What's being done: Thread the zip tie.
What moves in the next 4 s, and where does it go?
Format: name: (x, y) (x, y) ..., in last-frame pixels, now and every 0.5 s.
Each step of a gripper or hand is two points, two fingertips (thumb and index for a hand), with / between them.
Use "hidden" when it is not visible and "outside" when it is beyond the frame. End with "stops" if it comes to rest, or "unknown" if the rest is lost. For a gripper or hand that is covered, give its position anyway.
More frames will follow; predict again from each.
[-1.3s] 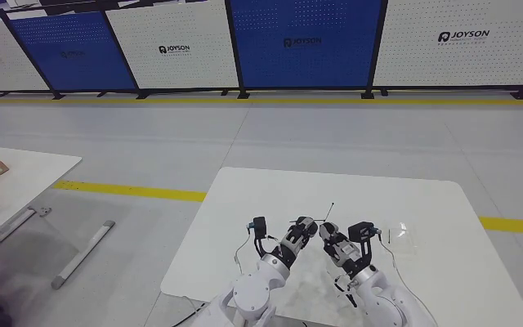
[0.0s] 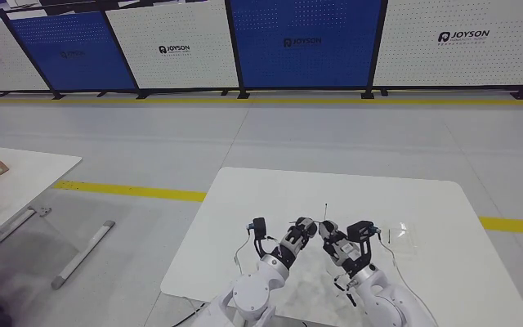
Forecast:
black zip tie: (306, 222) (306, 220) (305, 218) (302, 216) (300, 214) (300, 214) (296, 210) (287, 211) (280, 213)
thin black zip tie: (325, 214) (325, 215) (324, 215) (320, 215) (316, 216) (318, 218) (316, 214) (302, 216) (295, 218)
robot's left gripper: (311, 217)/(311, 217) (311, 216)/(311, 216) (310, 213)/(310, 213) (307, 210)/(307, 209) (306, 208)/(306, 208) (307, 209)/(307, 209) (300, 206)/(300, 206) (290, 206)/(289, 206) (284, 209)/(283, 209)
robot's right gripper: (318, 223)/(319, 223) (317, 224)/(317, 224) (317, 225)/(317, 225) (317, 226)/(317, 226) (317, 226)/(317, 226) (316, 226)/(316, 226) (316, 224)/(332, 219) (360, 224)/(389, 219) (438, 236)/(453, 244)

